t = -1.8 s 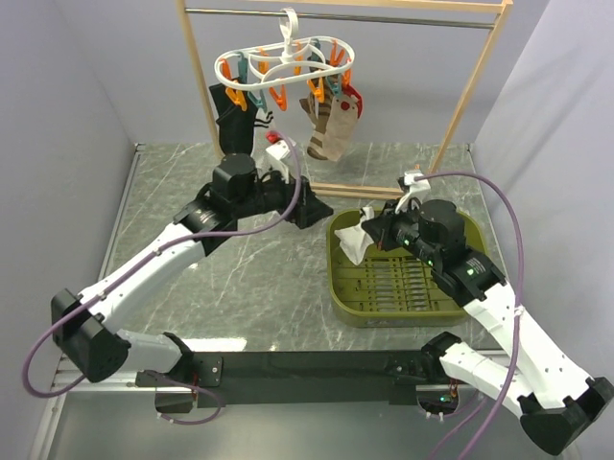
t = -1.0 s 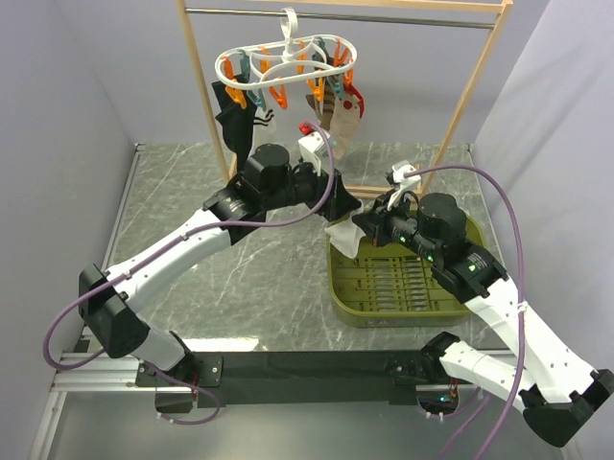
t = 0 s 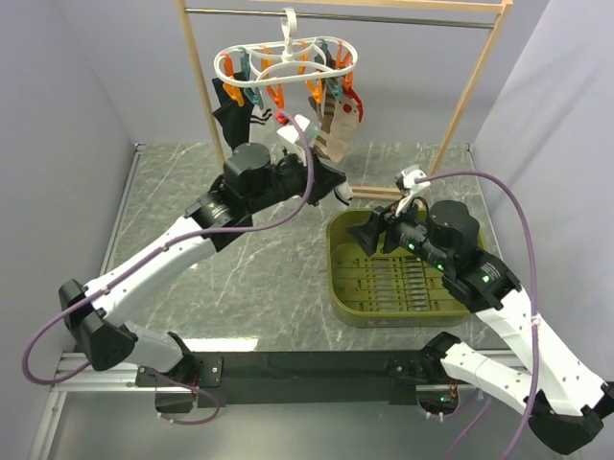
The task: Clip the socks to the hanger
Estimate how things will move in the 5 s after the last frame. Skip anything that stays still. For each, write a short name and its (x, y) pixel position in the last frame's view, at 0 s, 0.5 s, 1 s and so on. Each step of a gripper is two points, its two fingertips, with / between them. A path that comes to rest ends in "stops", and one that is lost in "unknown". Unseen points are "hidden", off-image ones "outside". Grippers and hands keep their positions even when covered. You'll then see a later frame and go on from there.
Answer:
white sock with black stripes: (336, 196) (325, 196) (318, 197) (319, 192) (319, 188) (317, 181) (317, 179) (317, 179) (318, 179) (318, 179) (315, 172)
robot's left gripper: (344, 176)/(344, 176) (331, 176)/(331, 176) (318, 175)/(318, 175) (314, 171)/(315, 172) (251, 129)/(270, 130) (256, 113)/(275, 109) (256, 107)/(278, 102) (259, 99)/(280, 96) (265, 100)/(285, 96) (265, 90)/(283, 87) (269, 84)/(276, 82)
robot's right gripper: (348, 227)/(368, 215) (330, 218)/(352, 202) (318, 208)/(337, 192) (322, 192)/(322, 192) (326, 180)/(326, 180) (324, 169)/(324, 169) stops

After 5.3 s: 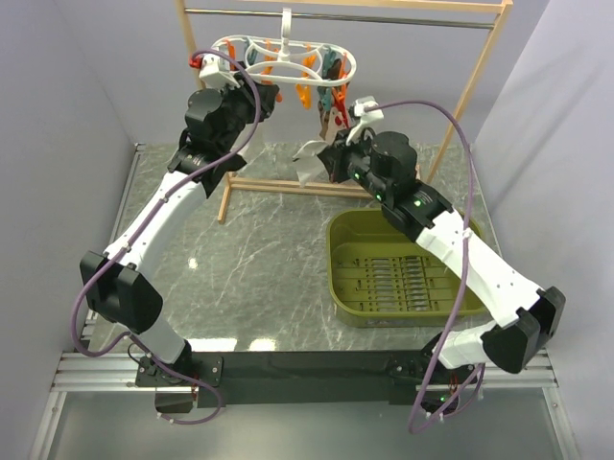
white sock with black stripes: (309, 161) (316, 168) (303, 152) (291, 136) (288, 135) (285, 133) (284, 133) (283, 133) (282, 134) (280, 136) (279, 144)
white oval clip hanger: (284, 60) (285, 62) (285, 63) (286, 64) (284, 65) (282, 66) (281, 67) (279, 70) (277, 71) (275, 72) (270, 70)
robot's left gripper: (268, 89)/(275, 87) (271, 92)/(278, 89) (273, 99)/(280, 94) (273, 99)/(280, 94) (270, 96)/(277, 92) (271, 97)/(278, 94) (272, 94)/(279, 92) (271, 97)/(279, 96) (270, 99)/(278, 99) (268, 100)/(276, 100) (262, 94)/(270, 94)
robot's right gripper: (319, 151)/(319, 151) (328, 160)/(328, 160) (333, 172)/(333, 172) (300, 134)/(300, 134) (295, 130)/(295, 130) (295, 131)/(295, 131) (293, 134)/(293, 134) (292, 130)/(292, 130) (291, 131)/(291, 131) (288, 132)/(288, 132) (289, 144)/(289, 144)

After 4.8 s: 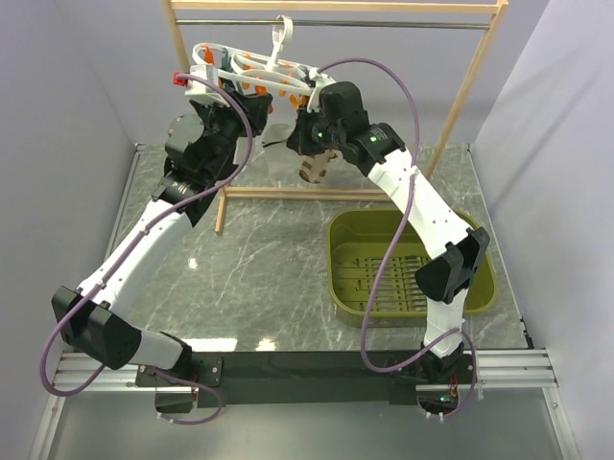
white sock with black stripes: (279, 147) (279, 141) (279, 135) (280, 135) (280, 134) (280, 135) (279, 137) (279, 138) (284, 145) (293, 152) (297, 148)
white oval clip hanger: (269, 70) (272, 71) (275, 72) (277, 72) (278, 73) (278, 73) (276, 72) (277, 72) (280, 73) stops
robot's right gripper: (289, 144)/(289, 144) (287, 137)/(287, 137) (287, 136)/(287, 136) (287, 133)/(287, 133) (286, 133)/(286, 133) (287, 133)/(287, 133) (287, 136)/(287, 136) (283, 135)/(283, 135) (294, 147)/(294, 147) (302, 153)/(302, 153) (309, 145)/(309, 145)

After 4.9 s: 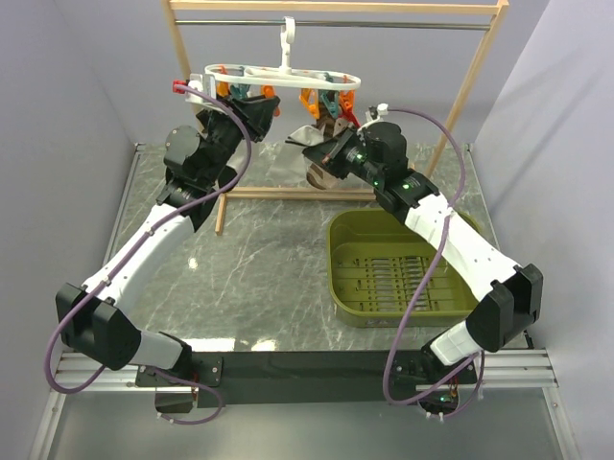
white sock with black stripes: (297, 150) (297, 140) (298, 135) (304, 147) (386, 196) (389, 238) (373, 267) (367, 278) stops
orange clip: (272, 100) (275, 100) (279, 100) (282, 102) (285, 102) (286, 102) (287, 103) (285, 103) stops
white oval clip hanger: (283, 76) (287, 76) (292, 76) (299, 75) stops
robot's left gripper: (270, 96)/(277, 97) (275, 97)/(281, 98) (279, 97)/(285, 99) (282, 100)/(288, 102) (285, 99)/(291, 101) (285, 99)/(291, 100) (286, 101)/(293, 103) (284, 102)/(291, 104) (281, 101)/(287, 101) (281, 96)/(288, 95) (283, 96)/(289, 94)
robot's right gripper: (306, 151)/(306, 151) (303, 135)/(303, 135) (299, 135)/(299, 135) (307, 142)/(307, 142) (391, 196)/(391, 196) (382, 259)/(388, 259) (333, 160)/(353, 154) (281, 97)/(299, 97) (299, 131)/(316, 127) (278, 118)/(294, 112) (282, 112)/(296, 108)

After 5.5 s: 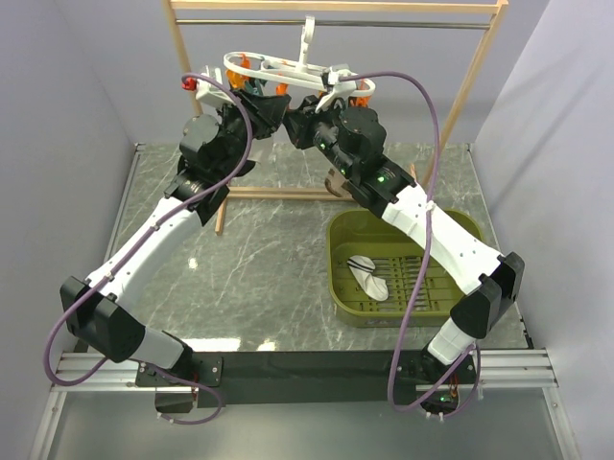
white sock with black stripes: (367, 278) (367, 278) (367, 278) (367, 278) (367, 278) (367, 278) (367, 278) (367, 278) (367, 278) (367, 278) (366, 251)
robot's left gripper: (282, 99)/(287, 96) (272, 98)/(285, 90) (272, 93)/(282, 86) (273, 92)/(280, 87) (274, 91)/(280, 87) (275, 90)/(280, 88) (271, 89)/(275, 87) (271, 90)/(275, 88) (269, 95)/(274, 93) stops
robot's right gripper: (283, 112)/(286, 111) (279, 114)/(282, 113) (277, 115)/(280, 114) (278, 115)/(280, 114) (279, 113)/(281, 112) (276, 121)/(290, 116) (370, 172)/(395, 174) (398, 252)/(419, 267) (357, 255)/(379, 259) (354, 267)/(373, 267) (365, 254)/(365, 254)

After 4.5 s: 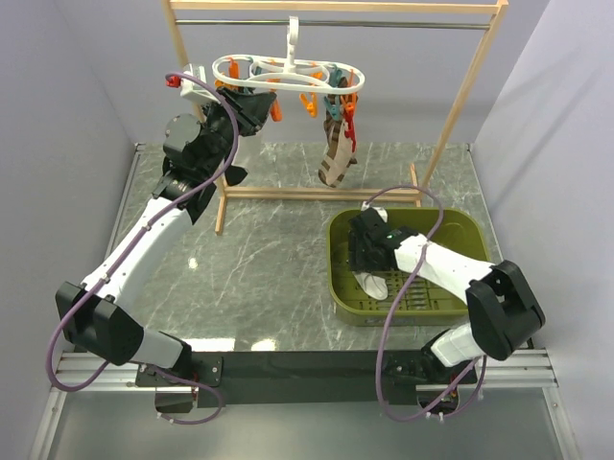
white sock with black stripes: (367, 278) (366, 249) (352, 223) (315, 189) (299, 172) (298, 160) (296, 158) (296, 158) (296, 158) (294, 156) (293, 152)
robot's right gripper: (354, 267)/(373, 267) (365, 254)/(365, 254) (352, 223)/(352, 223) (304, 179)/(304, 179) (299, 162)/(299, 162) (300, 152)/(300, 152) (294, 150)/(294, 150) (293, 149)/(293, 149) (295, 152)/(295, 152) (294, 150)/(294, 150) (290, 144)/(290, 144)

